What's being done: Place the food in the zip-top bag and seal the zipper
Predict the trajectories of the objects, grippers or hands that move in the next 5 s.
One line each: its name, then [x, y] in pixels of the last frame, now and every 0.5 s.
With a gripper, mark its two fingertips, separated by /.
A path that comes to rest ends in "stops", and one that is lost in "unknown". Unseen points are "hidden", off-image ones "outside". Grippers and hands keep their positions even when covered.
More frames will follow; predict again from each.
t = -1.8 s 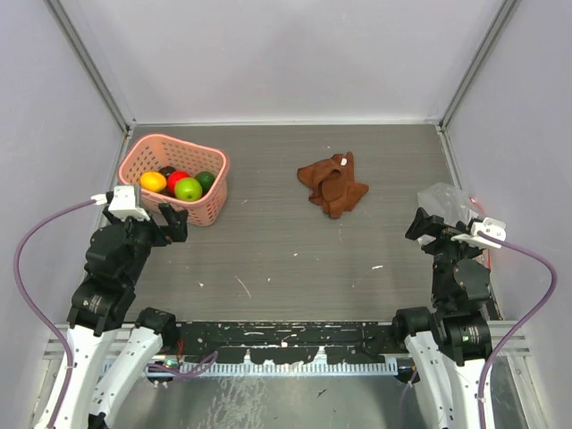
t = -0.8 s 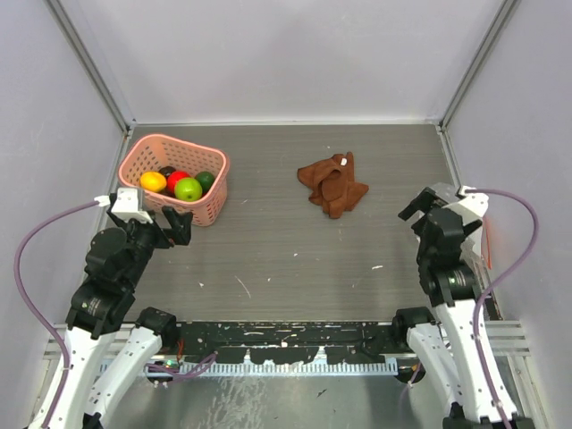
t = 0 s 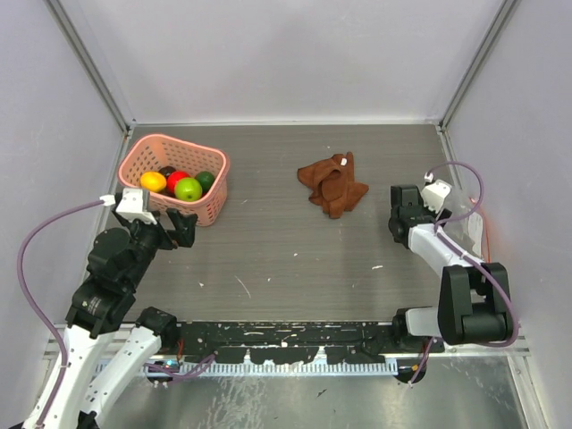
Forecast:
clear zip-top bag with orange zipper: [454, 223] [425, 207] [397, 191] [348, 189] [300, 202] [281, 212] [274, 217] [271, 223] [273, 225] [281, 231] [289, 236]
robot's left gripper: [162, 211]/[197, 213] [168, 211]/[202, 214] [182, 211]/[213, 212] [206, 214]/[232, 211] [230, 215]/[250, 207] [249, 219]/[267, 212] [255, 223]/[267, 219] [261, 220]/[262, 220] [259, 219]/[259, 219] [266, 227]/[267, 228] [273, 233]/[273, 233]
robot's right gripper: [416, 219]/[437, 232] [425, 219]/[425, 219] [395, 206]/[395, 206] [342, 205]/[342, 205] [296, 222]/[296, 222] [275, 233]/[276, 233] [267, 238]/[267, 238] [262, 242]/[264, 240] [279, 230]/[291, 222] [292, 237]/[306, 225] [302, 239]/[319, 225]

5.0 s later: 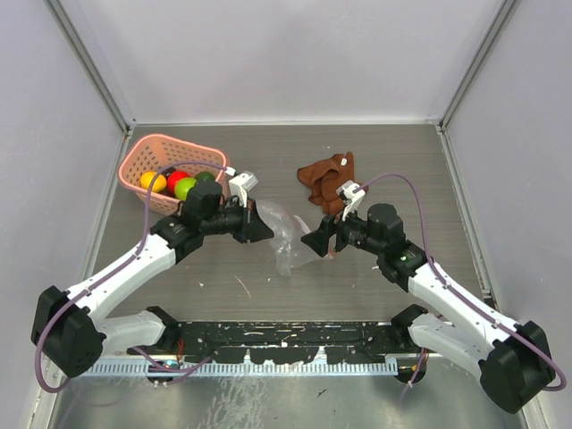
clear zip-top bag with orange zipper: [290, 237] [288, 240] [288, 243] [287, 243] [285, 241] [286, 230] [284, 216] [280, 215] [276, 213] [271, 214] [266, 216]
robot's left gripper: [273, 233]/[273, 233] [261, 244]/[262, 245] [253, 248]/[253, 249] [251, 251]/[251, 251] [250, 251]/[250, 251] [251, 251]/[252, 251] [242, 238]/[250, 239] [224, 221]/[253, 221] [229, 216]/[256, 211] [239, 220]/[259, 212] [246, 220]/[253, 216]
robot's right gripper: [302, 238]/[320, 225] [310, 235]/[330, 230] [309, 240]/[330, 237] [302, 238]/[319, 235] [301, 232]/[314, 229] [303, 229]/[308, 227] [308, 211]/[309, 211] [298, 203]/[298, 203] [285, 219]/[285, 219] [269, 230]/[269, 229] [265, 233]/[265, 232]

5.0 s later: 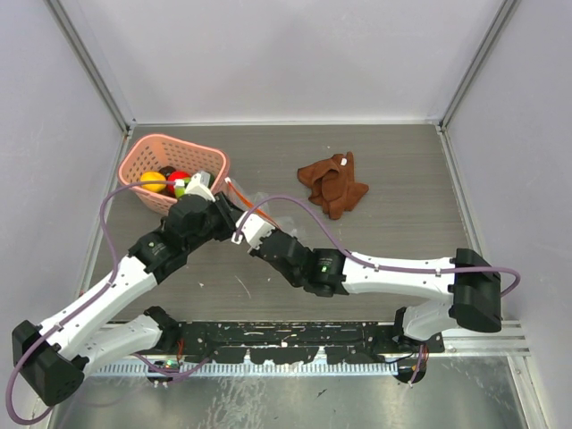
clear zip-top bag with orange zipper: [266, 216] [266, 213] [268, 212] [271, 218] [273, 221] [272, 219] [270, 211] [269, 214] [270, 221] [273, 222] [278, 219]
robot's left gripper: [246, 220]/[253, 216] [250, 218]/[251, 218] [253, 213]/[253, 213] [255, 215]/[256, 215] [257, 216]/[257, 216] [256, 218]/[256, 218] [241, 225]/[242, 225] [249, 223]/[249, 223] [254, 223]/[254, 223] [242, 223]/[243, 223] [241, 218]/[242, 218]
robot's right gripper: [265, 233]/[265, 233] [259, 243]/[264, 237] [256, 242]/[270, 227] [257, 224]/[280, 209] [262, 223]/[280, 212] [276, 219]/[279, 217] [307, 205]/[307, 205] [285, 210]/[299, 204] [264, 219]/[284, 209] [296, 200]/[308, 196] [290, 200]/[310, 192]

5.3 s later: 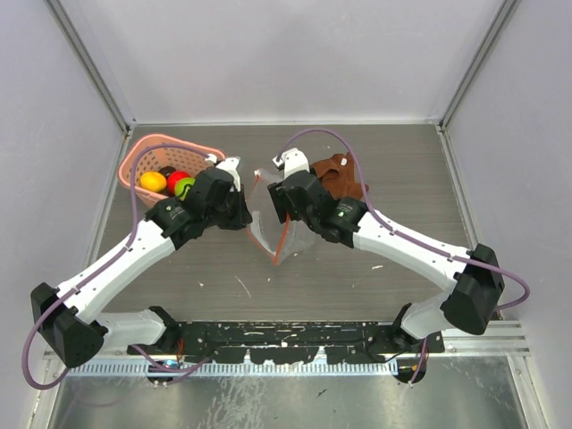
clear zip-top bag with orange zipper: [281, 218] [280, 220] [280, 210] [284, 206] [293, 206] [293, 211] [284, 214] [279, 215] [275, 216] [273, 209] [278, 204]
robot's left gripper: [249, 218]/[250, 218] [252, 214]/[253, 214] [251, 213]/[252, 213] [246, 207]/[252, 207] [218, 200]/[250, 196] [184, 186]/[217, 180] [210, 197]/[237, 189] [241, 204]/[261, 198] [249, 210]/[250, 209] [245, 209]/[246, 209] [245, 216]/[246, 215]
robot's right gripper: [280, 205]/[303, 194] [278, 212]/[302, 200] [309, 203]/[314, 201] [316, 194]/[317, 193] [310, 193]/[310, 193] [302, 195]/[303, 195] [288, 199]/[289, 199] [282, 201]/[282, 201] [284, 205]/[291, 202] [299, 209]/[300, 209] [299, 195]/[299, 194]

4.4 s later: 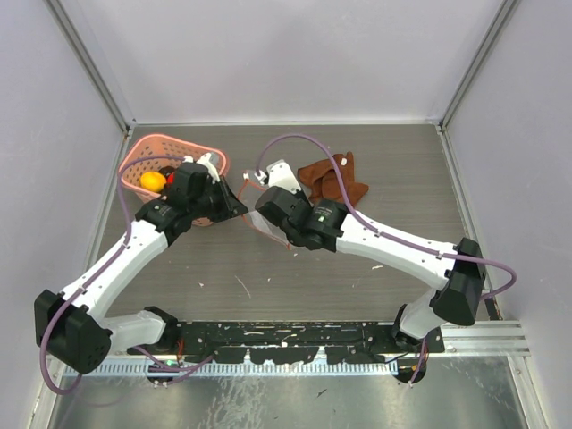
clear zip-top bag with orange zipper: [272, 210] [277, 205] [282, 201] [281, 203] [279, 206] stops
green apple: hidden hidden hidden hidden [188, 190] [188, 190] [189, 191] [191, 193] [195, 188] [202, 174] [221, 182]
robot's left gripper: [245, 209]/[246, 209] [245, 215]/[246, 215] [246, 214]/[252, 212] [233, 205]/[246, 201] [180, 181]/[206, 175] [169, 188]/[198, 181] [175, 197]/[204, 189] [180, 199]/[203, 191] [181, 194]/[204, 184] [191, 187]/[212, 179] [215, 188]/[234, 189]
robot's right gripper: [296, 210]/[299, 208] [300, 197]/[301, 196] [294, 197]/[294, 197] [292, 202]/[292, 202] [291, 202]/[291, 202] [289, 203]/[290, 202] [287, 203]/[287, 203] [287, 203]/[287, 203] [287, 205]/[288, 204] [287, 205]/[287, 204] [282, 205]/[283, 205]

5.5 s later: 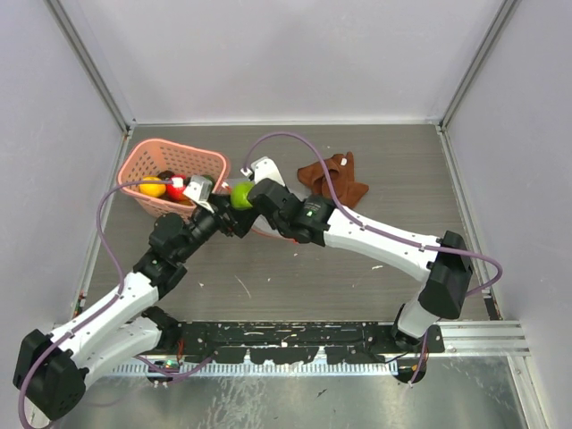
clear zip-top bag with orange zipper: [267, 208] [269, 208] [272, 213] [276, 218] [277, 215] [278, 212] stops
green apple: [245, 196] [252, 204] [261, 211] [291, 230] [294, 226] [297, 222] [297, 222] [299, 221] [300, 220] stops
robot's left gripper: [241, 196]/[260, 207] [243, 205]/[263, 216] [245, 205]/[266, 216] [241, 199]/[268, 214] [219, 195]/[250, 203] [182, 184]/[220, 186] [151, 188]/[185, 177] [139, 183]/[169, 168] [140, 191]/[166, 177] [142, 197]/[165, 181] [148, 195]/[167, 183]

